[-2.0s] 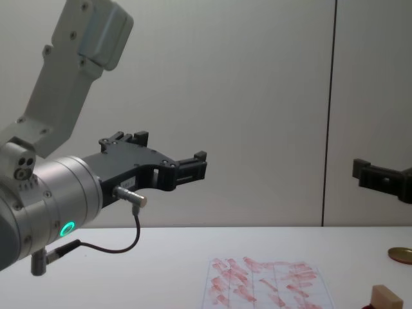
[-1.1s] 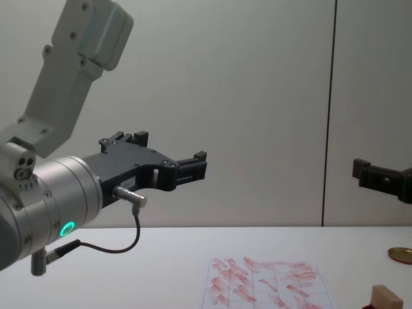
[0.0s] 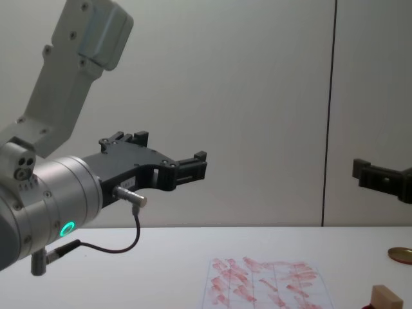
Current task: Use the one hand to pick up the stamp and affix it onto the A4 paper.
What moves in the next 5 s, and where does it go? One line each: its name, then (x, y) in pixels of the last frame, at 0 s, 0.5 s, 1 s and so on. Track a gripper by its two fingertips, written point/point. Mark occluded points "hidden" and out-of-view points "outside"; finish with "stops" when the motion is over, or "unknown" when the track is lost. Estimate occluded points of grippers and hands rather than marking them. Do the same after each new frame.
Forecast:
right gripper: (357, 168)/(411, 153) (357, 168)/(411, 153) (357, 168)/(411, 153) (357, 168)/(411, 153) (358, 169)/(411, 154) (367, 193)/(411, 176) (374, 228)/(411, 209) (375, 260)/(411, 238) (374, 289)/(411, 265) (376, 303)/(411, 281) (383, 306)/(410, 294)

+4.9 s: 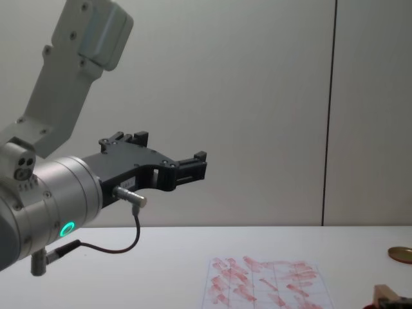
wooden stamp: (388, 301) (391, 303) (391, 298) (379, 273) (353, 249) (304, 286) (269, 305) hidden hidden hidden (261, 306)
right gripper: (382, 306)/(411, 291) (386, 308)/(400, 305) (386, 303)/(401, 298) (374, 278)/(389, 273) (348, 256)/(364, 250) (299, 294)/(315, 290) (266, 308)/(281, 308) (256, 308)/(272, 308) stops

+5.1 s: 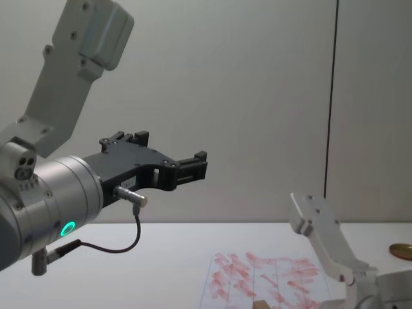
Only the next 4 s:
wooden stamp: (261, 306) (287, 246) (337, 218) (386, 242) (399, 285) (397, 303) stops
right gripper: (258, 308)/(274, 308) (282, 255)/(297, 252) (330, 228)/(345, 224) (378, 251)/(393, 246) (391, 294)/(407, 289) (389, 302)/(408, 301) (382, 269)/(409, 263) (375, 236)/(411, 224) (370, 209)/(411, 193)

